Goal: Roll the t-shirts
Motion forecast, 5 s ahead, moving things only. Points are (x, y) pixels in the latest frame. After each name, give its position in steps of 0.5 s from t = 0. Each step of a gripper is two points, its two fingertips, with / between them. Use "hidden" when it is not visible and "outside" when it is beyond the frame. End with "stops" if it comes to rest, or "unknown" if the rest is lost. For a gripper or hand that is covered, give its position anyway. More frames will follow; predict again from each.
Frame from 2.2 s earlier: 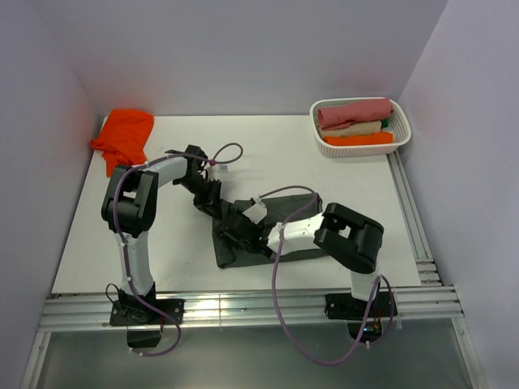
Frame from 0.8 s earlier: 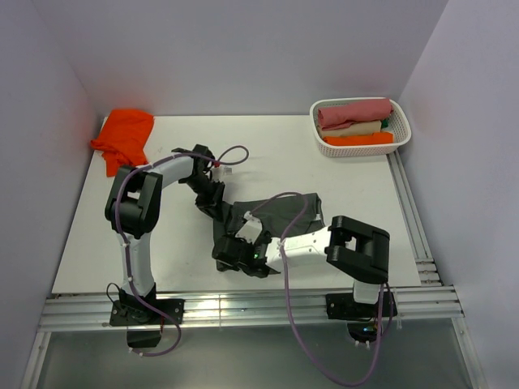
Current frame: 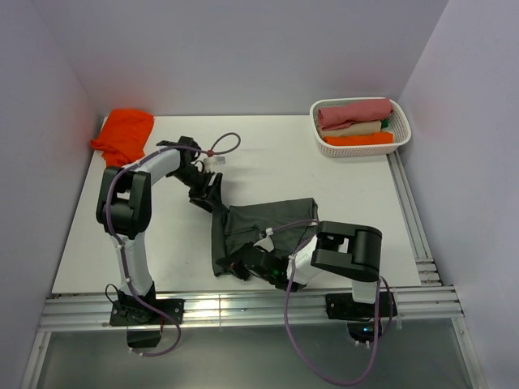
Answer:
dark grey t-shirt: (266, 235) (264, 236) (264, 236) (264, 236) (264, 236) (265, 236) (265, 236) (270, 237) (271, 237) (274, 237) (278, 235)
robot's left gripper: (213, 211)/(223, 211) (215, 222)/(217, 222) (216, 221)/(216, 221) (216, 220)/(216, 220) (216, 220)/(216, 220) (216, 220)/(216, 220) (216, 220)/(216, 220) (208, 202)/(220, 202) (210, 210)/(218, 211) (220, 214)/(226, 215) (232, 208)/(233, 208)
robot's right gripper: (219, 263)/(219, 263) (216, 261)/(218, 264) (209, 259)/(225, 265) (217, 258)/(236, 260) (203, 233)/(219, 232) (204, 232)/(218, 231) (213, 237)/(221, 236) (224, 241)/(227, 242) (222, 240)/(224, 241) (224, 238)/(226, 240) (232, 226)/(234, 228)

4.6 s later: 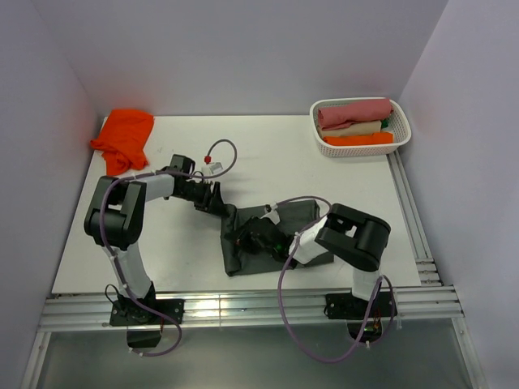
robot's left gripper: (223, 214)/(229, 215) (233, 207)/(233, 207) (234, 207)/(235, 207) (234, 207)/(235, 207) (234, 207)/(235, 207) (235, 207)/(235, 207) (235, 207)/(235, 207) (233, 205)/(241, 206) (229, 201)/(239, 203) (218, 199)/(227, 199) (216, 199)/(224, 199)
robot's right gripper: (227, 236)/(229, 237) (228, 223)/(235, 228) (218, 244)/(230, 248) (218, 252)/(229, 256) (211, 268)/(226, 269) (217, 218)/(229, 220) (227, 224)/(237, 225) (228, 232)/(239, 232) (233, 235)/(239, 235) (231, 232)/(234, 233) (224, 231)/(226, 232)

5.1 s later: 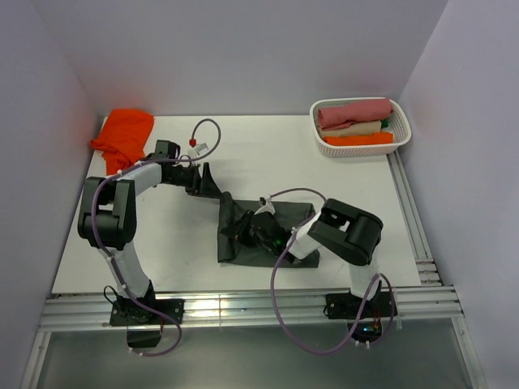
robot's left gripper: (216, 196)/(223, 196) (218, 205)/(225, 204) (228, 205)/(228, 205) (228, 205)/(228, 205) (228, 205)/(228, 205) (229, 206)/(229, 206) (228, 205)/(229, 206) (222, 198)/(234, 200) (224, 209)/(233, 209) (234, 214)/(234, 214) (233, 213)/(233, 213)
robot's right gripper: (224, 231)/(225, 232) (224, 232)/(225, 233) (222, 227)/(230, 232) (218, 227)/(234, 231) (215, 228)/(231, 230) (215, 233)/(230, 233) (226, 241)/(229, 242) (231, 243)/(233, 244) (230, 244)/(231, 245) (225, 242)/(229, 246) (219, 247)/(229, 253)

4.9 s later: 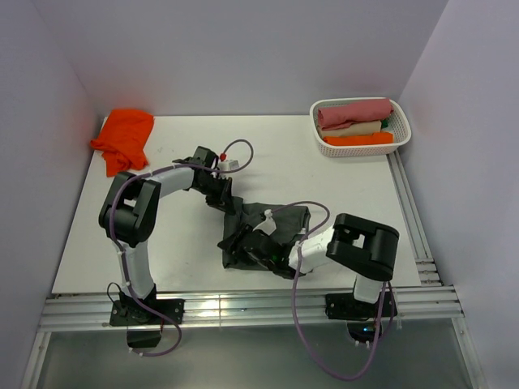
robot's left gripper: (233, 213)/(233, 213) (234, 213)/(234, 213) (234, 213)/(234, 213) (234, 212)/(234, 212) (234, 212)/(234, 212) (234, 212)/(234, 213) (229, 208)/(239, 210) (222, 192)/(235, 194) (223, 201)/(234, 202) (227, 210)/(233, 211) (229, 209)/(230, 209)
robot's right gripper: (219, 245)/(229, 251) (217, 260)/(227, 264) (208, 252)/(222, 254) (216, 225)/(228, 227) (219, 229)/(230, 229) (224, 236)/(236, 236) (226, 239)/(238, 239) (234, 242)/(239, 243) (234, 241)/(236, 243) (227, 238)/(228, 240) (217, 237)/(226, 243)

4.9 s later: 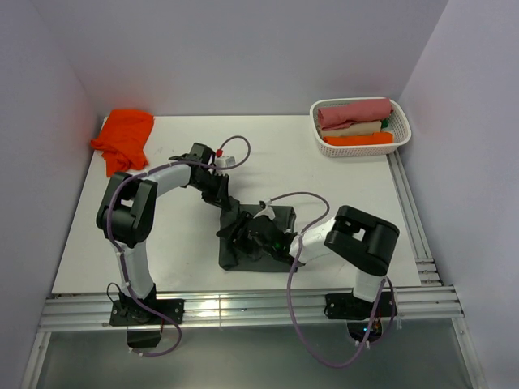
dark grey t-shirt: (258, 237) (256, 239) (255, 240) (255, 240) (257, 240) (257, 240) (256, 239) (252, 237) (250, 236) stops
robot's left gripper: (229, 209)/(230, 209) (229, 209)/(230, 209) (229, 209)/(230, 209) (229, 209)/(230, 209) (229, 209)/(231, 209) (224, 205)/(236, 208) (216, 188)/(228, 188) (213, 199)/(224, 200) (217, 207)/(225, 207) (224, 208)/(224, 209) (224, 209)/(224, 209)
robot's right gripper: (218, 234)/(226, 240) (214, 258)/(225, 262) (206, 263)/(220, 265) (200, 227)/(214, 228) (218, 227)/(230, 227) (222, 234)/(233, 234) (227, 233)/(229, 234) (220, 228)/(221, 229) (218, 228)/(219, 228) (213, 225)/(221, 229) (210, 244)/(224, 246)

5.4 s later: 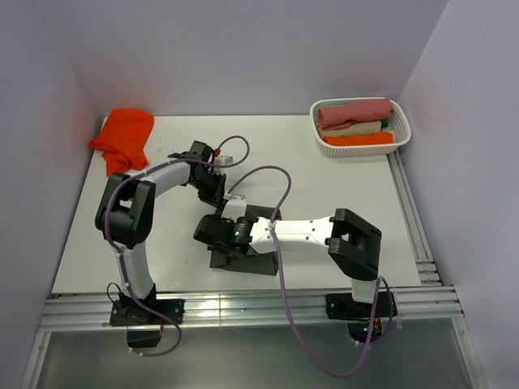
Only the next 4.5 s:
dark grey t-shirt: (246, 237) (246, 237) (247, 238) (247, 238) (238, 234) stops
robot's left gripper: (224, 208)/(224, 209) (224, 208)/(224, 208) (222, 208)/(226, 208) (219, 190)/(233, 192) (208, 193)/(220, 193) (210, 207)/(216, 207) (213, 209)/(215, 209) stops
robot's right gripper: (215, 241)/(231, 242) (203, 227)/(218, 227) (212, 231)/(225, 231) (223, 235)/(230, 235) (218, 233)/(222, 234) (210, 230)/(212, 231) (209, 232)/(220, 235) (210, 244)/(225, 246) (194, 229)/(211, 229) (204, 230)/(219, 230)

